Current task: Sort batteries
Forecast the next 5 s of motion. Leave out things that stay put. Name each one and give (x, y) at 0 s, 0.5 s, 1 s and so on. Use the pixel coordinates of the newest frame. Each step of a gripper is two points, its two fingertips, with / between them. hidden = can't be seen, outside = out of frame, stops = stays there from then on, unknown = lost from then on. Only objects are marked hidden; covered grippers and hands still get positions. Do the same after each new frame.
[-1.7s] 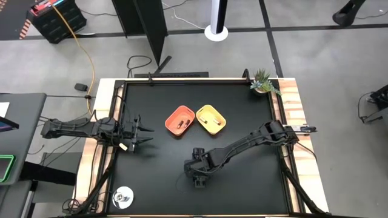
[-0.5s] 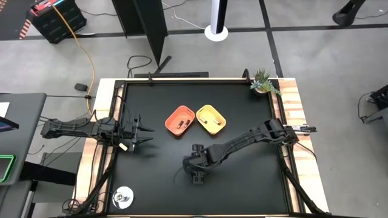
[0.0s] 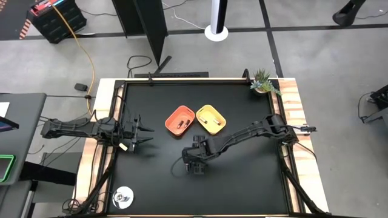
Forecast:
right gripper: (196, 154)/(196, 158) (197, 147)/(198, 153) (198, 140)/(199, 148) (199, 133)/(201, 144) (192, 156)/(194, 168) (189, 161)/(189, 173) (187, 161)/(188, 172) (187, 162)/(188, 172) (187, 162)/(188, 171) (187, 161)/(187, 169) (184, 150)/(184, 157)

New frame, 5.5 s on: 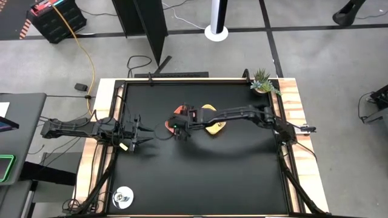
left gripper: (154, 130)/(153, 139) (154, 130)/(153, 139) (154, 129)/(153, 137) (154, 128)/(153, 136) (154, 126)/(154, 133) (154, 123)/(154, 128) (158, 122)/(158, 123) (162, 119)/(162, 121) (167, 121)/(167, 123) (169, 125)/(169, 126) (171, 127)/(171, 129)
right gripper: (181, 123)/(181, 130) (180, 119)/(180, 127) (181, 120)/(178, 130) (181, 119)/(178, 130) (197, 120)/(194, 128) (222, 122)/(222, 127) (226, 127)/(226, 129) (224, 128)/(224, 130) (221, 129)/(221, 131) (217, 131)/(217, 133) (216, 131)/(216, 133)

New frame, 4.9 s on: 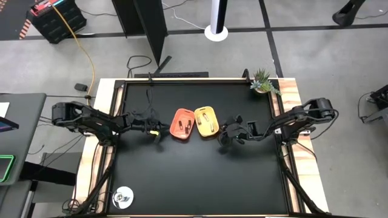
left gripper: (171, 127)/(171, 128) (172, 127)/(172, 129) (176, 130)/(176, 132) (176, 130)/(176, 132) (172, 129)/(172, 130) (166, 127)/(166, 129) (159, 127)/(159, 128) (156, 126)/(156, 127) (153, 125)/(153, 127) stops
right gripper: (216, 131)/(216, 133) (215, 131)/(215, 133) (215, 132)/(215, 134) (216, 132)/(216, 134) (217, 132)/(217, 134) (221, 129)/(221, 131) (229, 124)/(229, 125) (234, 122)/(234, 124) (239, 121)/(239, 123) (240, 120)/(240, 121) (241, 119)/(241, 120)

